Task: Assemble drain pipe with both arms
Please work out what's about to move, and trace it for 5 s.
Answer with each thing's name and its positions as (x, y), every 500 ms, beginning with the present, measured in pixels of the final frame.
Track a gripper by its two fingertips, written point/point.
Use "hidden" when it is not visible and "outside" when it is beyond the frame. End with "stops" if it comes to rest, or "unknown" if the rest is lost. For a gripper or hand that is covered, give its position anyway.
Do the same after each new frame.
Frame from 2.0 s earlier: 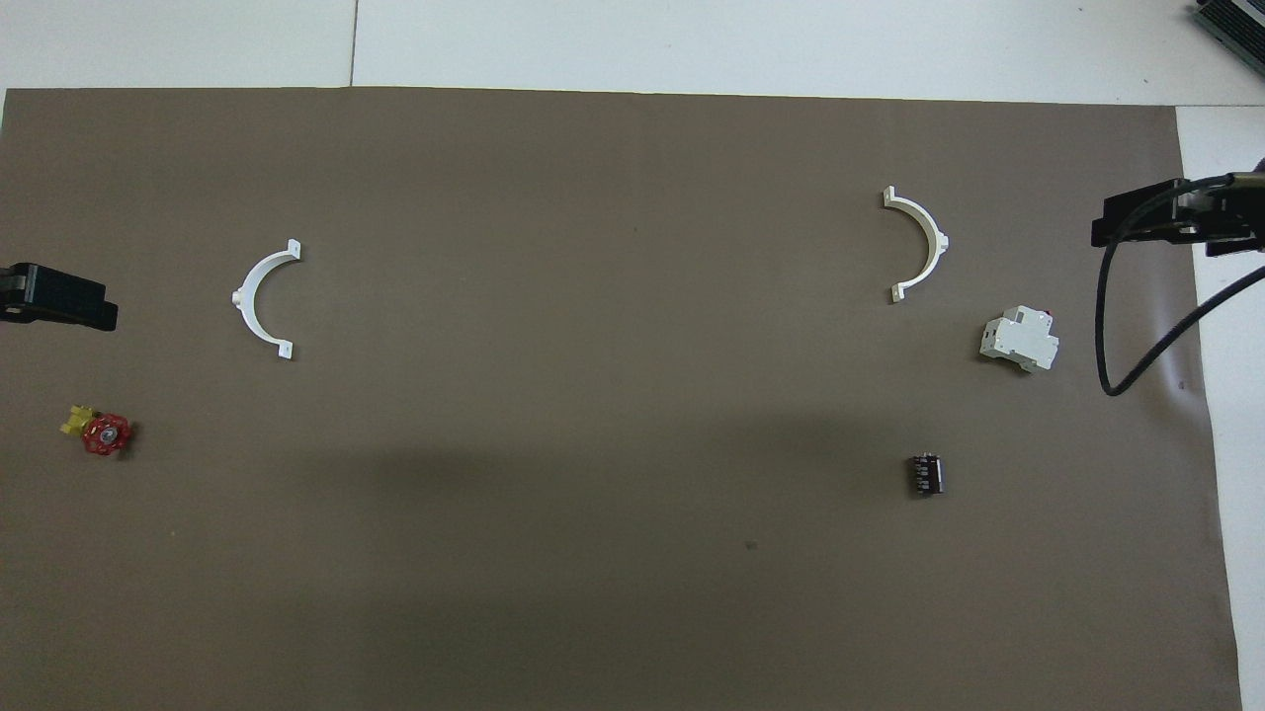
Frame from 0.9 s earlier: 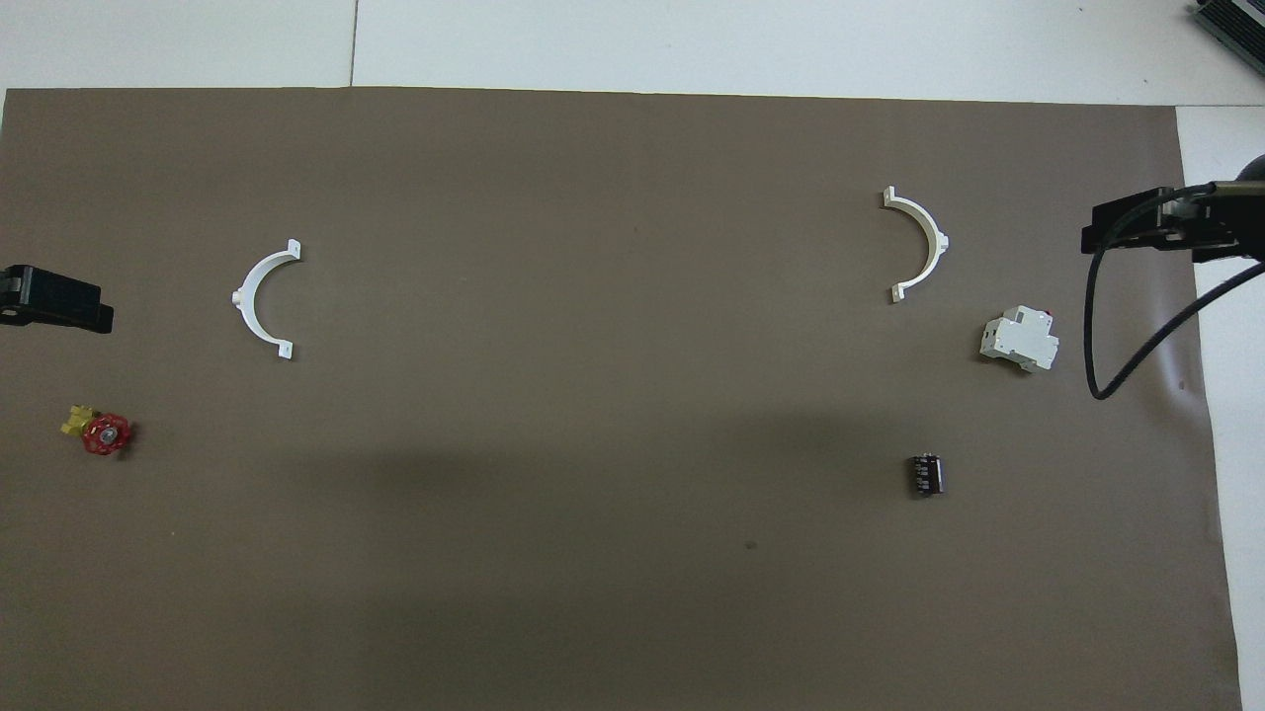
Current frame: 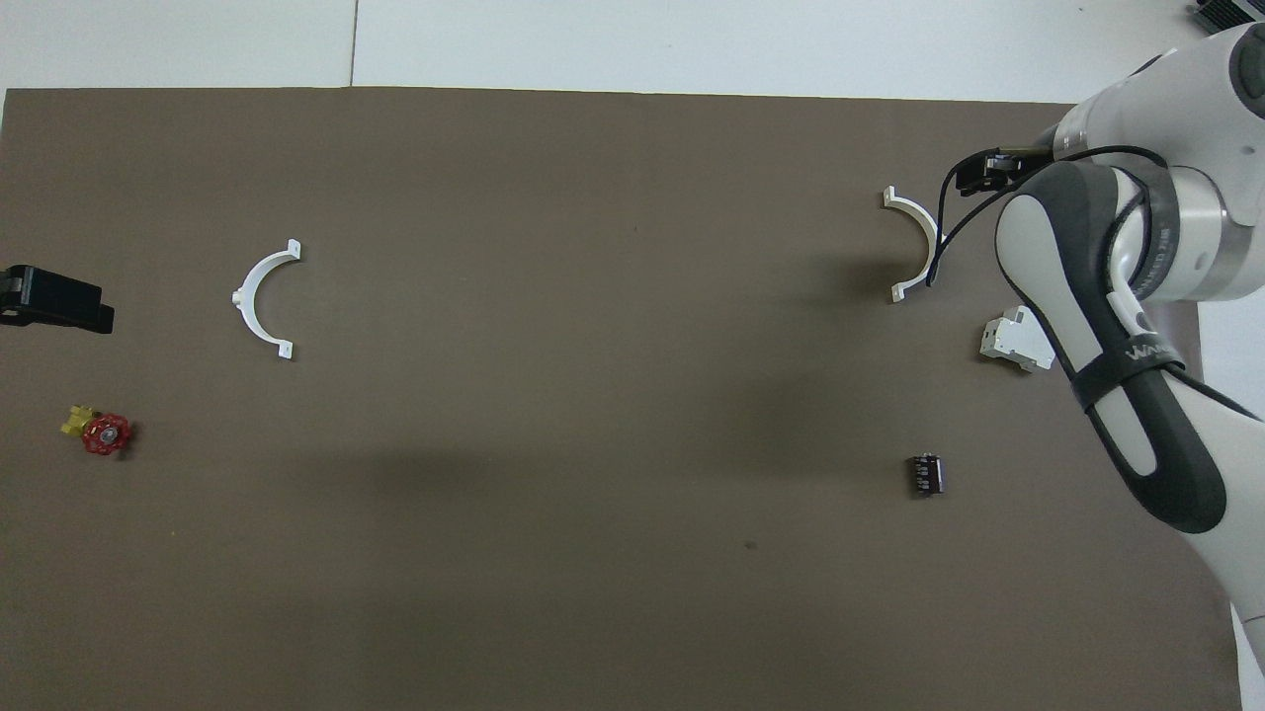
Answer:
white half-ring pipe clamp: (917, 243) (917, 243) (917, 243) (917, 243) (917, 243) (916, 247) (917, 241) (911, 219) (861, 197) (778, 198) (664, 220)
robot's left gripper: (97, 318)/outside (101, 318)/outside (98, 313)/outside (121, 293)/(14, 295) (199, 273)/(110, 274) (239, 270)/(160, 271) (261, 274)/(189, 277) (264, 277)/(200, 281) (265, 287)/(214, 290) (250, 291)/(236, 292) (241, 279)/(226, 280)
robot's right gripper: (1041, 190)/(967, 187) (986, 217)/(930, 217) (967, 241)/(923, 240) (957, 253)/(920, 252) (954, 255)/(923, 253) (949, 256)/(927, 255) (941, 256)/(935, 255) (946, 222)/(940, 221) (884, 220)/(877, 218) (802, 215)/(796, 212) (694, 244)/(687, 241)

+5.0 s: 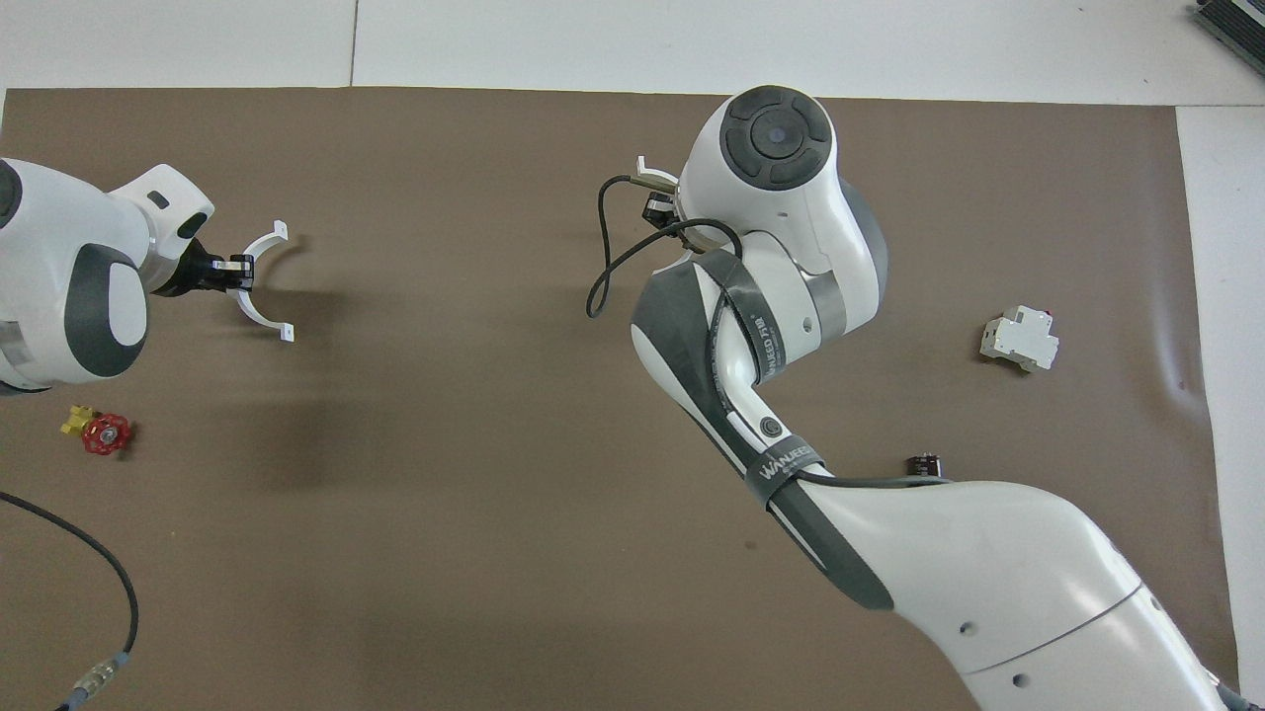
white half-ring pipe clamp: (259, 282) (241, 279) (248, 281) (266, 282) (298, 282) (396, 278) (454, 273) (480, 273) (502, 281) (510, 284) (512, 284)
white half-ring pipe clamp: (668, 217) (610, 252) (579, 275) (580, 286) stops
robot's left gripper: (242, 280)/(227, 281) (224, 275)/(209, 276) (230, 277)/(214, 278) (234, 279)/(218, 280) (282, 276)/(266, 276) (381, 270)/(366, 269) (440, 262)/(425, 261) (461, 260)/(446, 258) (494, 277)/(479, 276) stops
robot's right gripper: (700, 241)/(694, 239) (627, 273)/(621, 270) (597, 298)/(591, 296) (598, 311)/(592, 308) (606, 312)/(588, 302) (629, 311)/(579, 284) (727, 241)/(669, 215) (966, 177)/(887, 160) (1157, 217)/(1056, 197) (1196, 281)/(1093, 264) (1257, 253)/(1152, 234)

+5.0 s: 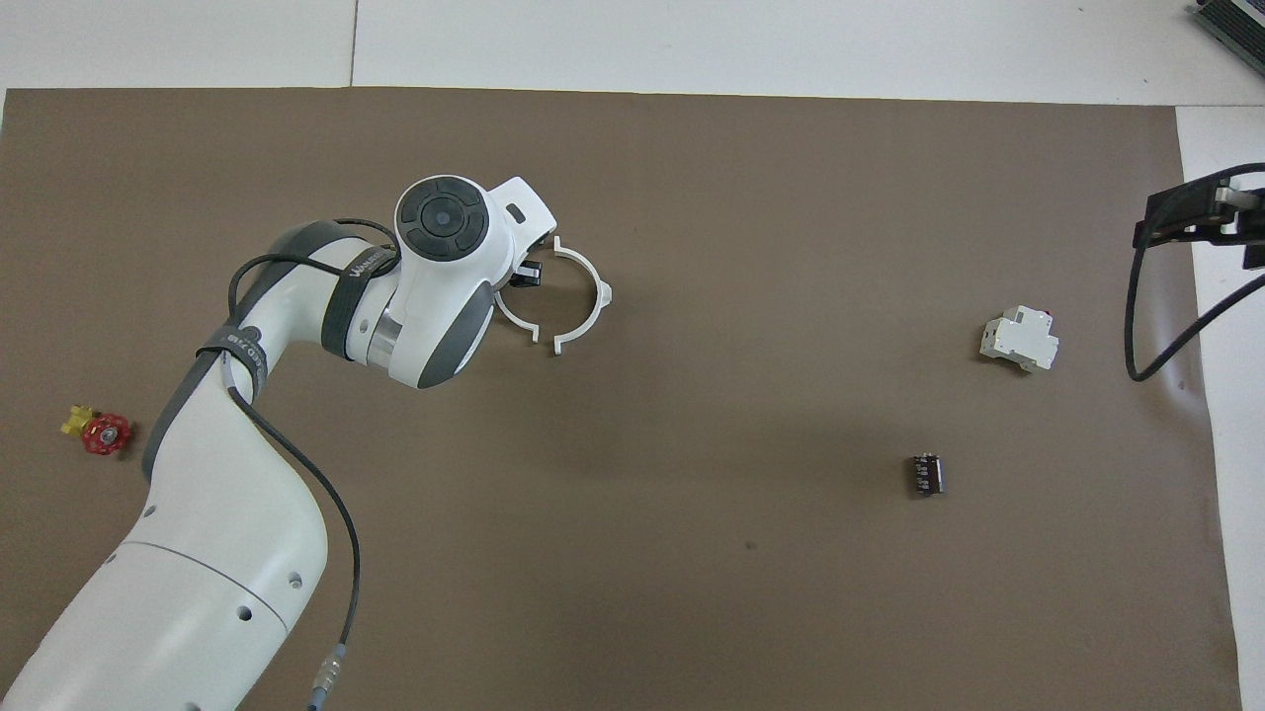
white half-ring pipe clamp: (512, 284) (514, 284) (514, 284) (517, 287) (524, 295) (526, 296) (526, 296) (540, 298) stops
robot's left gripper: (498, 275)/(483, 274) (498, 276)/(483, 275) (498, 277)/(483, 276) (499, 277)/(484, 276) (509, 290)/(494, 288) (509, 290)/(494, 288) (509, 290)/(494, 289) (524, 293)/(509, 293) (541, 278)/(484, 276) (424, 240)/(347, 231) (253, 274)/(168, 260)
robot's right gripper: (1254, 254)/(1150, 234) (1227, 277)/(1123, 257) (1186, 292)/(1082, 277) (1190, 296)/(1085, 287) (1200, 302)/(1093, 295) stops

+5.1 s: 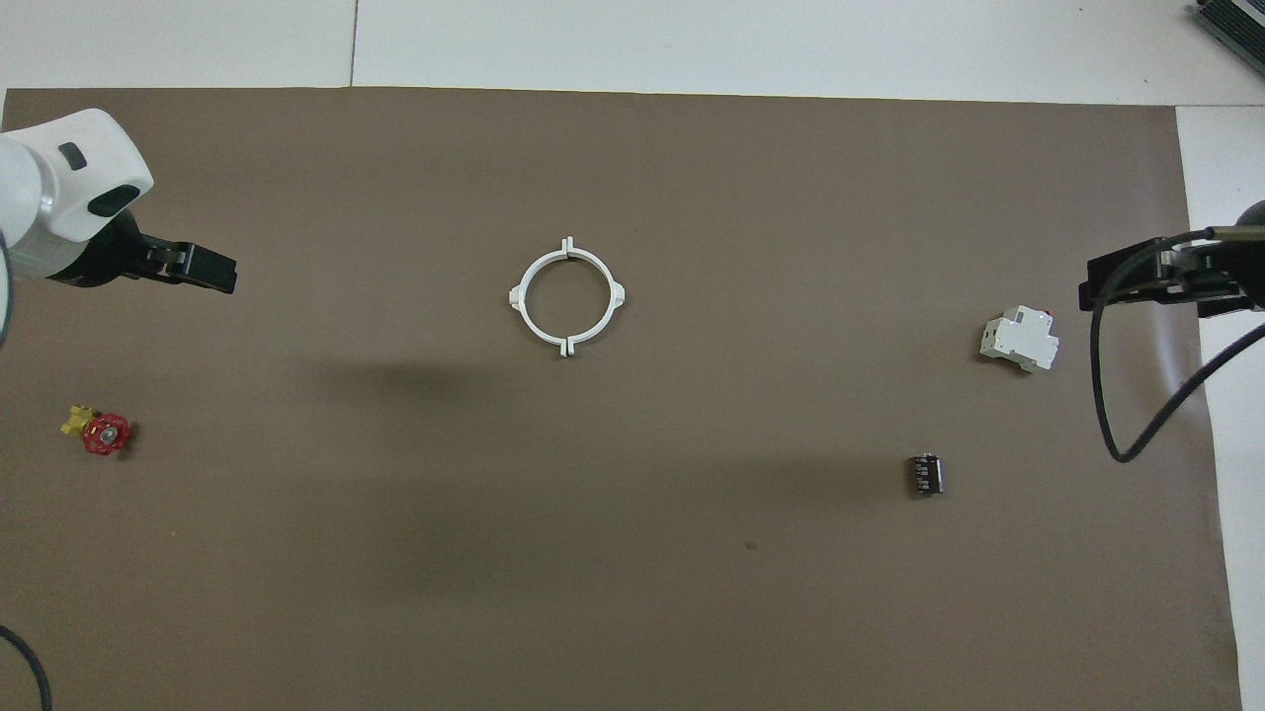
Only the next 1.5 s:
robot's left gripper: (225, 279)/(136, 266) (123, 290)/(16, 279) (101, 313)/outside (100, 317)/outside

